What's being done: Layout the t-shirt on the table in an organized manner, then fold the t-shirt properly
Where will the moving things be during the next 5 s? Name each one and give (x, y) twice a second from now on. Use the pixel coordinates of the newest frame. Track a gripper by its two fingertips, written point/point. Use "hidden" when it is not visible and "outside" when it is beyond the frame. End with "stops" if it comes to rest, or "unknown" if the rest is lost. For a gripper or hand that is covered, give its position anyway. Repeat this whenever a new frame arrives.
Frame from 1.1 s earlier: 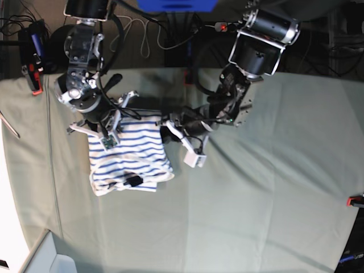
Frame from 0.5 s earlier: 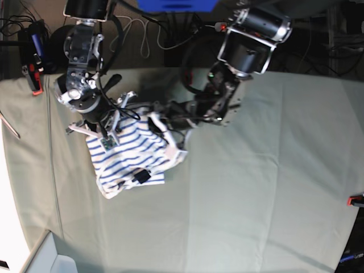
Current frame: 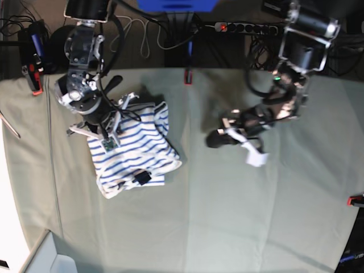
robot's left gripper: (209, 143)/(208, 143) (207, 135)/(207, 135) (167, 126)/(167, 126) (157, 115)/(157, 115) (154, 124)/(154, 124) (167, 141)/(167, 141) (235, 140)/(235, 140) (297, 111)/(297, 111) (312, 64)/(312, 64) (307, 45)/(307, 45) (275, 31)/(275, 31)
robot's right gripper: (119, 132)/(118, 132) (81, 147)/(80, 147) (67, 142)/(66, 142) (73, 138)/(72, 138) (97, 124)/(96, 124) (107, 120)/(106, 121) (80, 131)/(79, 132) (97, 140)/(96, 141) (152, 128)/(151, 128) (115, 141)/(114, 142) (48, 76)/(47, 76)

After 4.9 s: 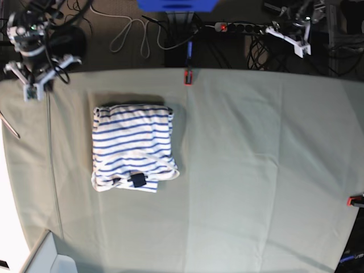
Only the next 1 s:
robot's left gripper: (277, 35)/(277, 35) (278, 27)/(278, 27) (266, 32)/(266, 32)
robot's right gripper: (52, 90)/(51, 90) (77, 41)/(76, 41) (94, 18)/(94, 18)

